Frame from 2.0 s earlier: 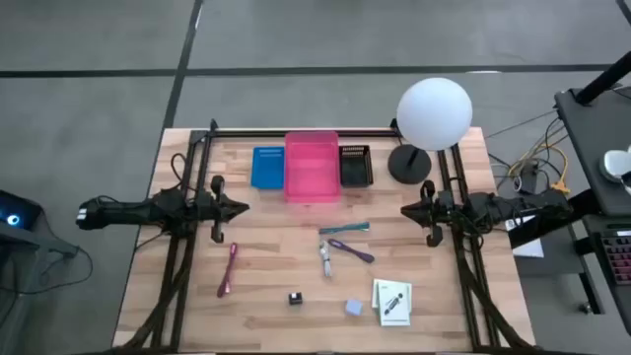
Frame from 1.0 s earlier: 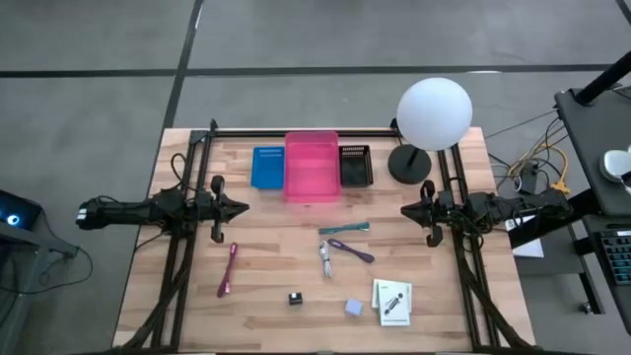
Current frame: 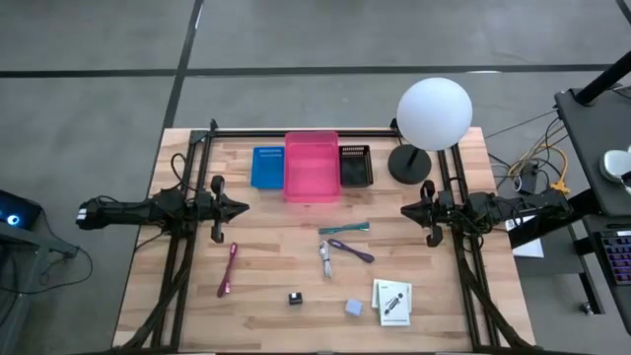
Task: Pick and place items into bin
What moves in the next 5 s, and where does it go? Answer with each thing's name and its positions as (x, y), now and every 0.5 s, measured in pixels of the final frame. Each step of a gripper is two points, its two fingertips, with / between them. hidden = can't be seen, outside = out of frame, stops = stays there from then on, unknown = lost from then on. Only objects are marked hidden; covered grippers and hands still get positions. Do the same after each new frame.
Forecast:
robot's left gripper: (251, 210)/(251, 210) (251, 210)/(251, 210) (251, 210)/(251, 210) (251, 210)/(251, 210) (250, 208)/(250, 208) (231, 192)/(231, 192) (238, 181)/(234, 190) (242, 179)/(237, 190) stops
robot's right gripper: (399, 211)/(399, 210) (399, 211)/(399, 210) (399, 211)/(399, 210) (400, 210)/(400, 209) (411, 195)/(411, 195) (417, 188)/(416, 186) (418, 190)/(414, 181) (392, 201)/(390, 190) (357, 222)/(357, 211) (352, 235)/(352, 223) (350, 234)/(349, 225)

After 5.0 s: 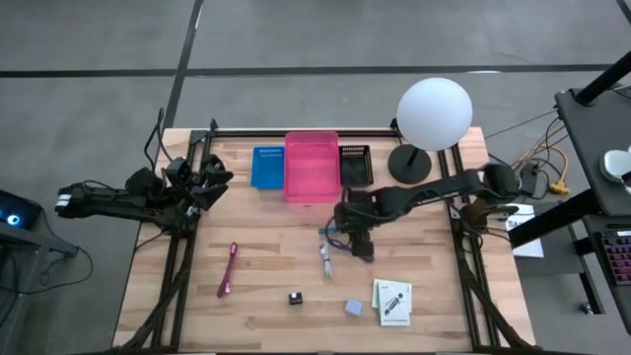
teal bundled cable: (344, 228) (344, 228) (344, 228) (336, 223) (326, 216) (310, 182) (308, 172) (311, 180) stops
robot's right gripper: (350, 234)/(349, 225) (351, 231)/(350, 222) (351, 231)/(350, 224) (350, 227)/(350, 227) (332, 216)/(332, 215) (316, 183)/(316, 183) (314, 174)/(314, 174) (310, 174)/(312, 169) (315, 179)/(317, 174) (335, 222)/(337, 213) (346, 254)/(345, 244)

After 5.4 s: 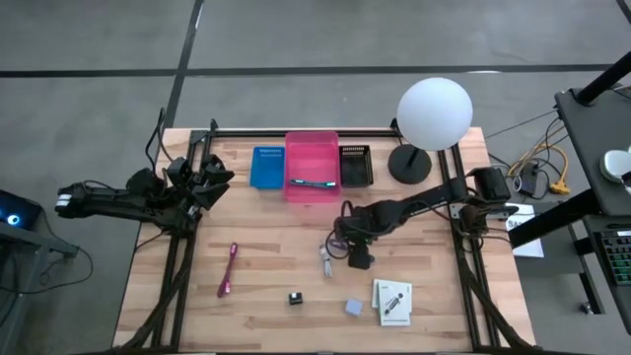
purple bundled cable: (351, 250) (353, 251) (355, 251) (336, 241) (320, 213) (312, 163) (309, 146) (310, 166) (310, 172) stops
robot's right gripper: (351, 250)/(352, 240) (353, 255)/(355, 246) (356, 252)/(356, 250) (340, 251)/(341, 250) (318, 211)/(318, 210) (308, 156)/(308, 156) (308, 146)/(308, 145) (305, 146)/(308, 142) (302, 161)/(305, 157) (299, 213)/(302, 204) (313, 240)/(318, 229)

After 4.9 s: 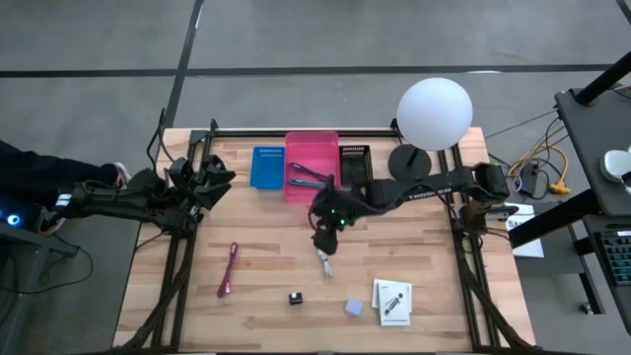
white bundled cable: (323, 259) (323, 259) hidden hidden hidden (308, 235) (307, 210) (307, 170) (307, 129) (308, 127) (308, 151)
robot's right gripper: (312, 238)/(317, 227) (315, 247)/(323, 238) (320, 264)/(328, 255) (322, 266)/(329, 258) (328, 265)/(329, 263) (312, 255)/(313, 254) (304, 208)/(304, 207) (304, 160)/(305, 159) (305, 134)/(306, 133) (308, 128)/(309, 126) (307, 130)/(310, 124)

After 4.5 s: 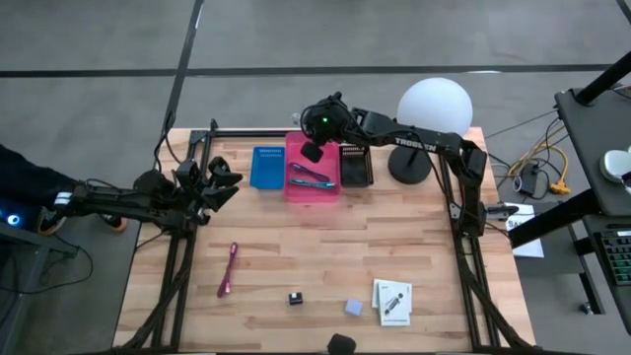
white bundled cable: (308, 127) (308, 151) (309, 161) stops
robot's left gripper: (252, 181)/(249, 191) (252, 181)/(249, 191) (252, 181)/(249, 191) (253, 181)/(249, 191) (258, 184)/(255, 193) (261, 186)/(258, 194) (271, 207)/(272, 209) (252, 224)/(260, 226) (236, 246)/(246, 249) (229, 253)/(239, 256) (229, 255)/(236, 257)
robot's right gripper: (308, 128)/(309, 126) (307, 130)/(310, 124) (294, 173)/(296, 168) (310, 215)/(309, 206) (335, 220)/(335, 210) (354, 204)/(354, 198) (363, 190)/(364, 185) (363, 192)/(364, 186) stops

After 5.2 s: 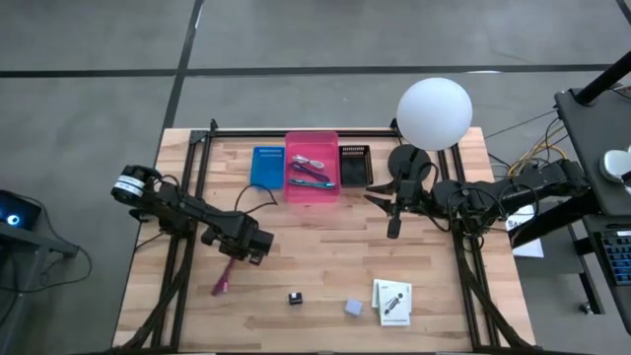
magenta bundled cable: (227, 271) (242, 270) (274, 242) (310, 207) (319, 208) (322, 206) (325, 204) (328, 196) (324, 179) (316, 168) (315, 168)
robot's left gripper: (232, 255)/(234, 256) (246, 258)/(247, 258) (293, 212)/(293, 212) (307, 196)/(308, 197) (315, 197)/(315, 197) (314, 195)/(314, 195) (313, 194)/(313, 195) (311, 185)/(313, 191) (283, 175)/(287, 183) (271, 172)/(275, 182) (271, 171)/(274, 181)
robot's right gripper: (363, 195)/(364, 190) (363, 194)/(364, 190) (363, 194)/(364, 188) (348, 216)/(349, 200) (325, 222)/(327, 202) (313, 214)/(316, 198) (317, 205)/(317, 203) (333, 199)/(333, 198) (334, 182)/(334, 182) (310, 164)/(310, 164) (310, 147)/(310, 147)

